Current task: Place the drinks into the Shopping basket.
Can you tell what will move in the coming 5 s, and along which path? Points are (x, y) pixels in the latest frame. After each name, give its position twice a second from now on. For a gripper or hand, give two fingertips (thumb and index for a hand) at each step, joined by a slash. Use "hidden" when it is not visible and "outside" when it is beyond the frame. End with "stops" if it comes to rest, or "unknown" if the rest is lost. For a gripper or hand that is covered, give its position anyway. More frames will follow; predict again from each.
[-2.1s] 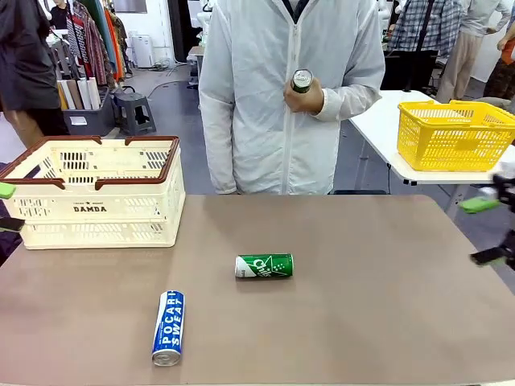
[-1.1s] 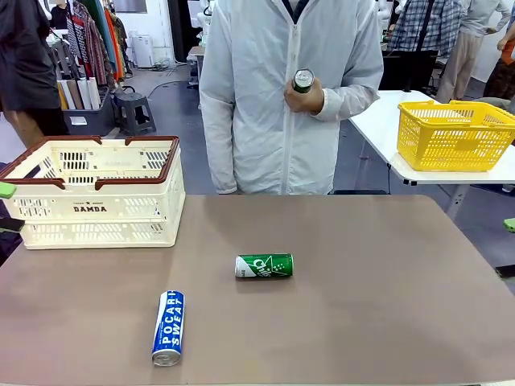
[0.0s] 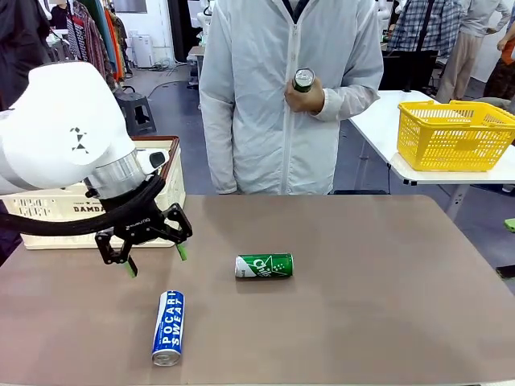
blue Pocari Sweat can: (169, 328) (169, 328) (169, 328) (169, 328) (170, 327) (167, 317) (95, 276) (81, 247) (66, 219) (78, 163) (107, 142)
green Chilsung soda can: (303, 87) (302, 86) (301, 85) (301, 85) (300, 85) (300, 85) (299, 85) (297, 86) (295, 87) stops
robot's left gripper: (184, 257)/(138, 272) (189, 272)/(144, 283) (191, 311)/(147, 319) (197, 332)/(153, 338) (187, 332)/(159, 336) (184, 324)/(158, 328) (125, 287)/(92, 290) (101, 269)/(67, 273) (98, 263)/(64, 267) (91, 150)/(64, 152) (128, 147)/(106, 149)

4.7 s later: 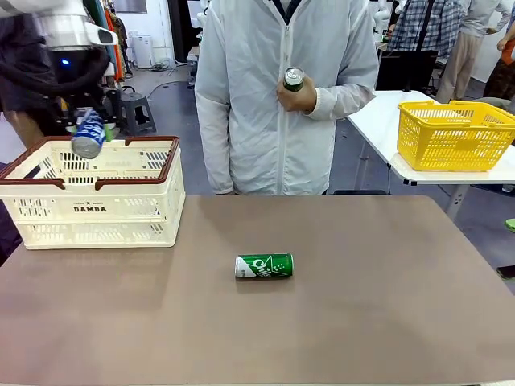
blue Pocari Sweat can: (90, 133) (117, 149) (124, 170) (123, 179) (124, 183) (126, 183) (127, 185) (131, 193) (136, 202) (141, 212) (142, 214)
robot's left gripper: (113, 141)/(88, 143) (132, 157)/(110, 159) (137, 177)/(116, 177) (135, 188)/(114, 187) (135, 191)/(115, 189) (139, 186)/(119, 186) (140, 188)/(119, 189) (142, 180)/(109, 183) (137, 152)/(102, 160) (101, 141)/(67, 174) (4, 199)/(2, 250)

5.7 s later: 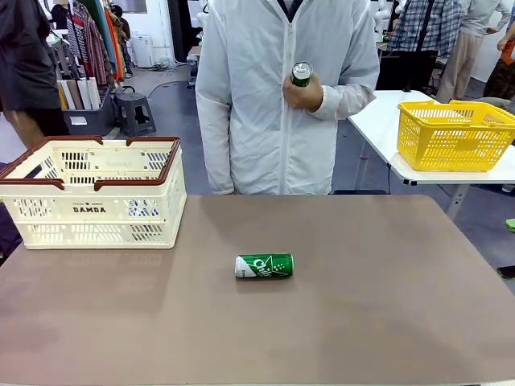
green Chilsung soda can: (300, 82) (310, 86) (320, 92) (323, 93) (331, 116) (367, 200) (387, 237) (392, 241) stops
hand on the right: (313, 74)/(286, 80) (325, 80)/(297, 85) (334, 88)/(307, 92) (336, 89)/(308, 92) (347, 114)/(318, 117) (363, 195)/(365, 203) (357, 221)/(380, 232) (338, 211)/(360, 221) (317, 209)/(333, 221) (297, 209)/(304, 223) (298, 208)/(305, 222)
robot's left gripper: outside outside outside (142, 155)/(107, 193) (257, 171)/(215, 183) (272, 210)/(234, 217) (158, 138)/(128, 175) outside (62, 173)/(52, 220) (224, 175)/(186, 199) (270, 223)/(230, 229)

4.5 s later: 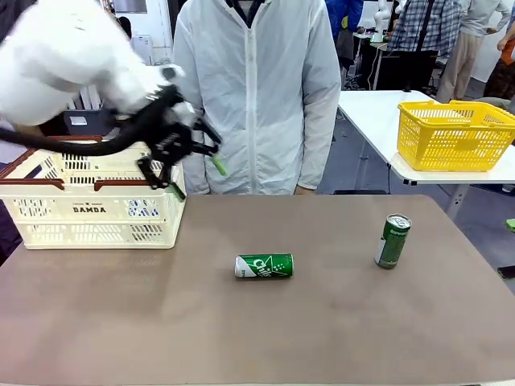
hand on the right: (297, 209)/(304, 223) (298, 208)/(305, 222) (298, 206)/(306, 221) (300, 206)/(307, 221) (309, 212)/(316, 226) (314, 212)/(320, 225) (318, 209)/(324, 224) stops
robot's left gripper: (224, 175)/(186, 199) (270, 223)/(230, 229) (283, 235)/(243, 239) (282, 238)/(242, 238) (264, 247)/(242, 225) (268, 239)/(272, 210) (266, 264)/(275, 240) (266, 259)/(269, 236) (266, 270)/(263, 246) (267, 279)/(266, 255) (267, 276)/(266, 261)

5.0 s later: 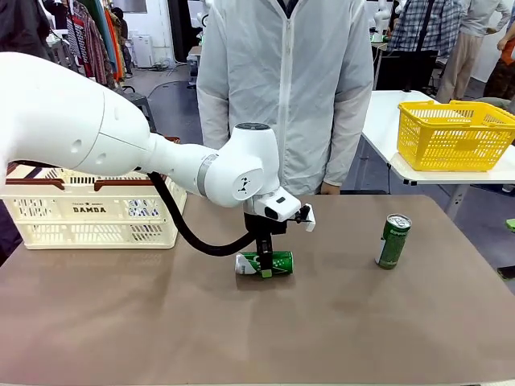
green Chilsung soda can: (264, 263) (263, 258) (242, 224) (216, 185) (188, 155) (155, 132) (113, 146) (110, 183) (109, 199) (109, 219) (106, 220)
robot's left gripper: (267, 276)/(266, 261) (267, 274)/(265, 259) (255, 227)/(247, 214) (234, 204)/(221, 193) (239, 201)/(225, 190) (168, 126)/(149, 128) (124, 147)/(107, 152) (126, 186)/(109, 191) (125, 190)/(106, 195) (128, 182)/(98, 190) (125, 167)/(93, 177)

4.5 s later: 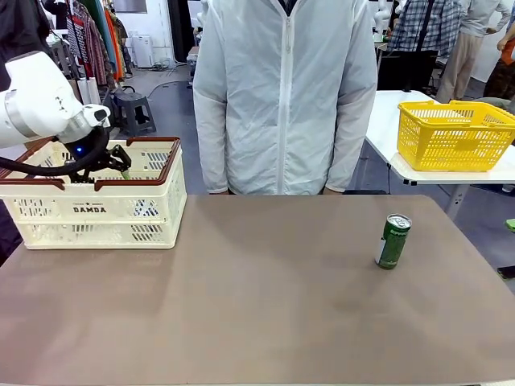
robot's left gripper: (128, 182)/(98, 190) (125, 167)/(93, 177) (108, 135)/(81, 163) (19, 185)/(21, 223) (32, 188)/(31, 224) stops
robot's right gripper: (505, 275)/(511, 228) (505, 275)/(510, 228) (505, 275)/(510, 228) (505, 275)/(510, 228) (505, 275)/(510, 228) (505, 275)/(510, 228) (503, 276)/(507, 229) (441, 245)/(402, 222) (465, 238)/(413, 235) (457, 224)/(410, 226) (427, 218)/(387, 219)

